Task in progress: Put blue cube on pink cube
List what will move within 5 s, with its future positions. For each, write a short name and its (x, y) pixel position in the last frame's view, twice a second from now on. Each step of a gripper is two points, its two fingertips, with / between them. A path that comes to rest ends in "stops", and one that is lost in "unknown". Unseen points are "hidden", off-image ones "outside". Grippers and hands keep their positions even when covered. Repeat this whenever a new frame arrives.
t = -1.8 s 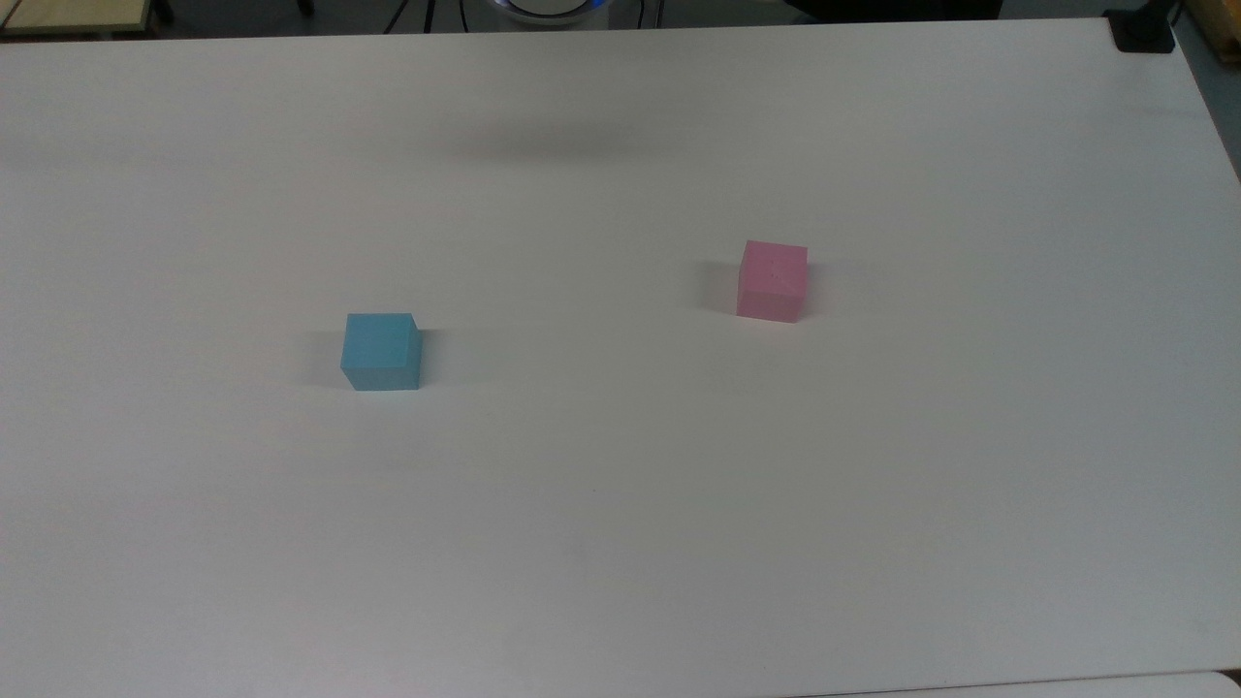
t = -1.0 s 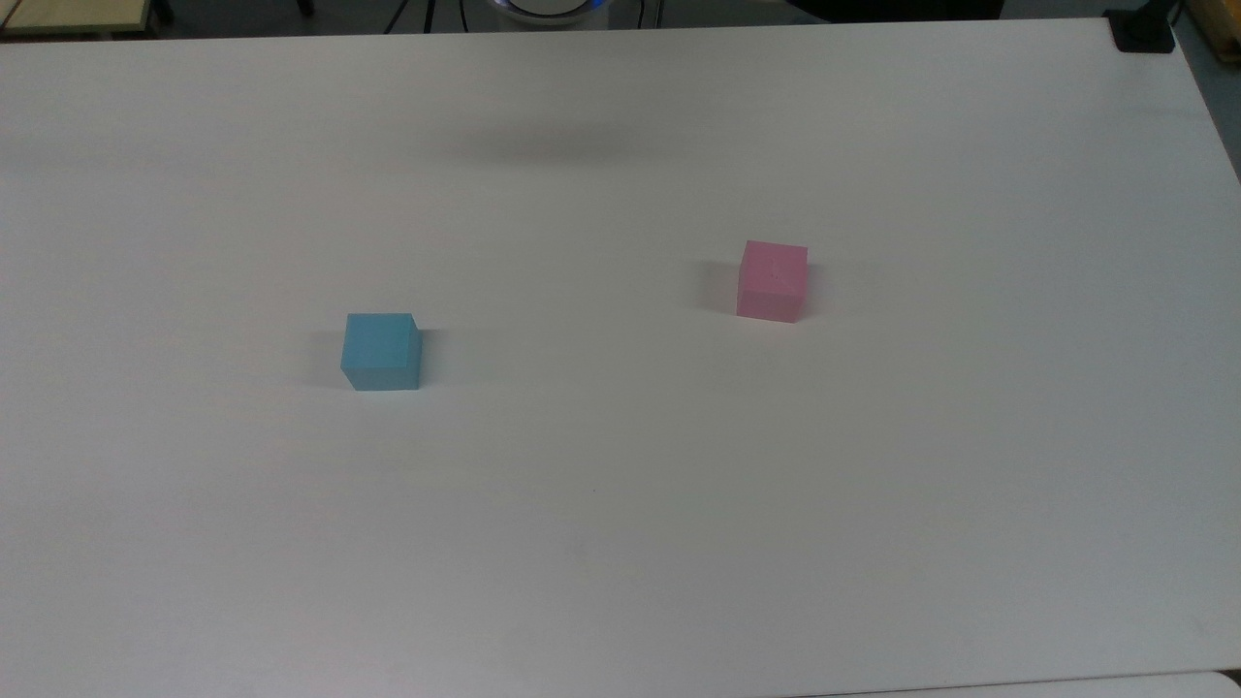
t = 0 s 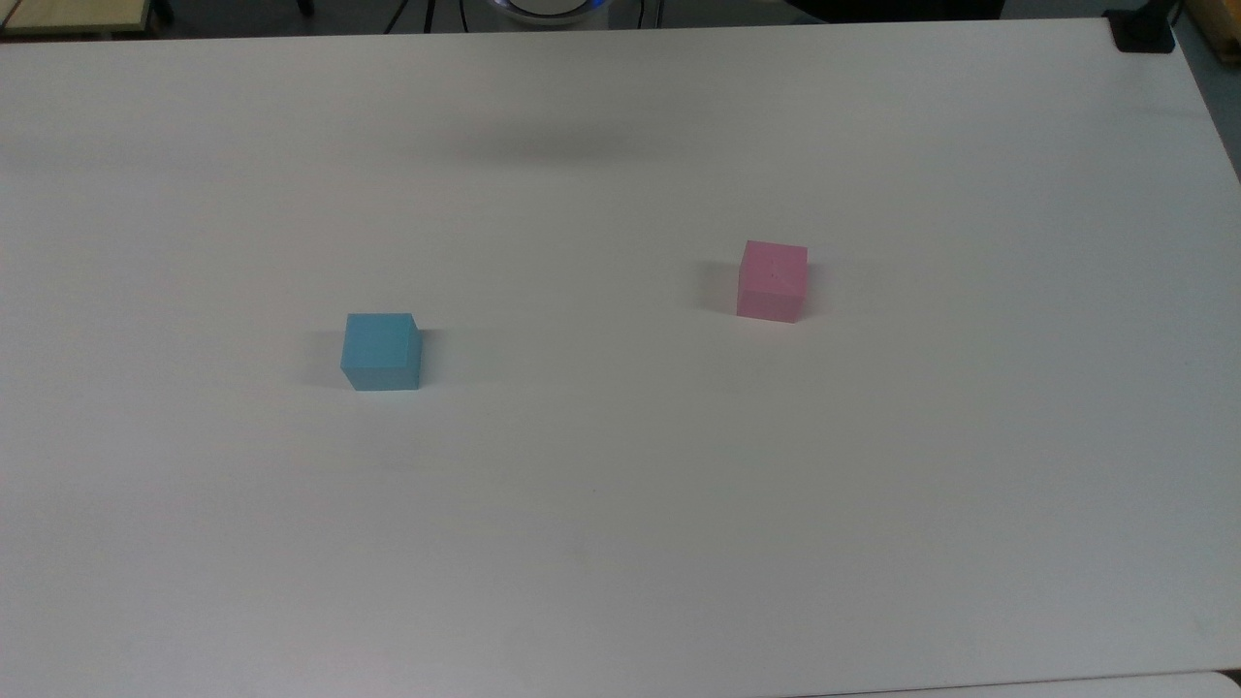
gripper: outside outside outside outside outside outside (311, 1)/outside (329, 4)/(440, 1) outside (312, 63)/(423, 65) (329, 217)/(429, 227)

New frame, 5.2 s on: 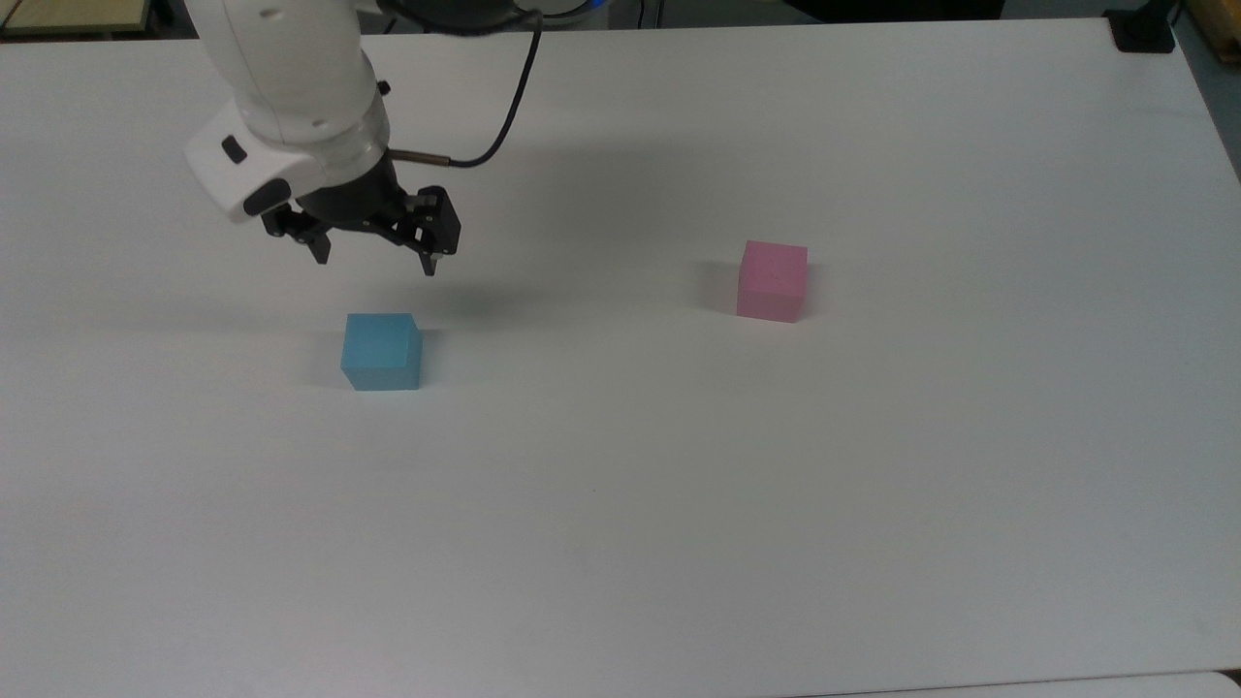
blue cube: (382, 351) (382, 351) (382, 351) (382, 351) (382, 353) (401, 303) (439, 199) (549, 147) (663, 151) (758, 170) (786, 210)
gripper: (333, 254)/(429, 265) (320, 297)/(414, 308) (330, 312)/(421, 323) (336, 332)/(423, 343) (352, 340)/(412, 347) (341, 315)/(400, 323) (367, 181)/(432, 188) (508, 138)/(573, 142) (647, 124)/(712, 127) (748, 146)/(811, 151) (758, 210)/(816, 220)

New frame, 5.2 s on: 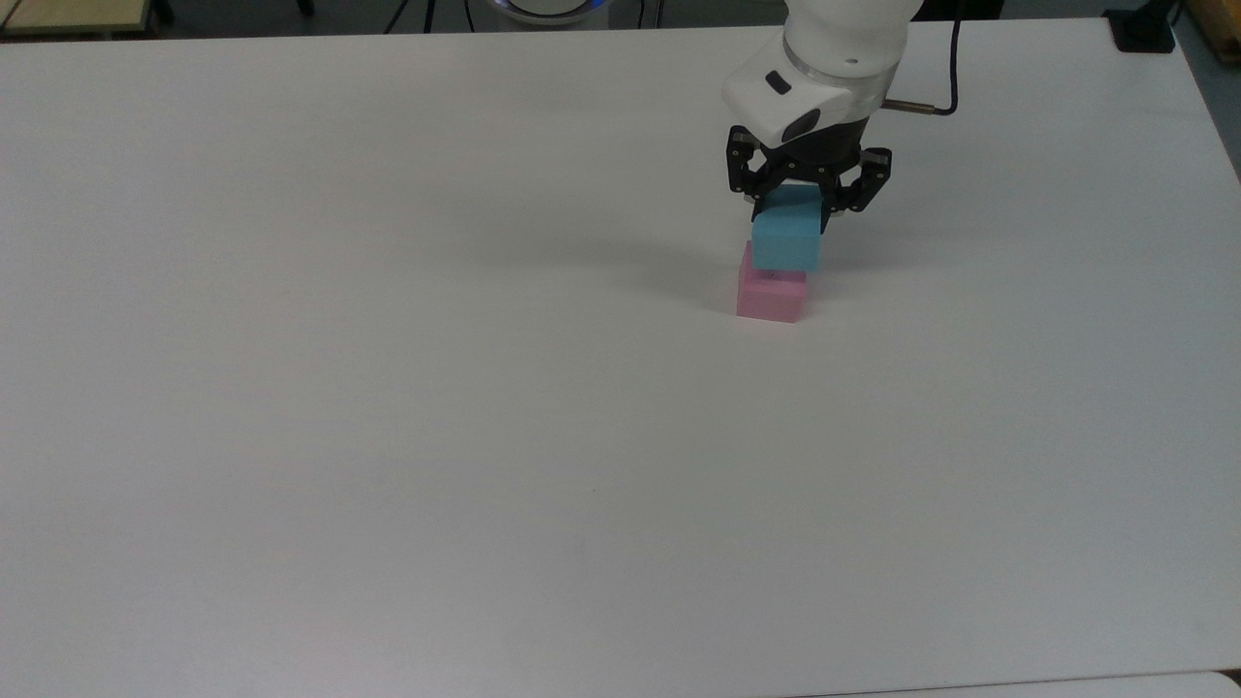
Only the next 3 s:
gripper: (762, 213)/(819, 224) (759, 226)/(814, 236) (742, 221)/(827, 242) (692, 188)/(781, 217) (558, 78)/(658, 111) outside/(497, 11) outside/(473, 7)

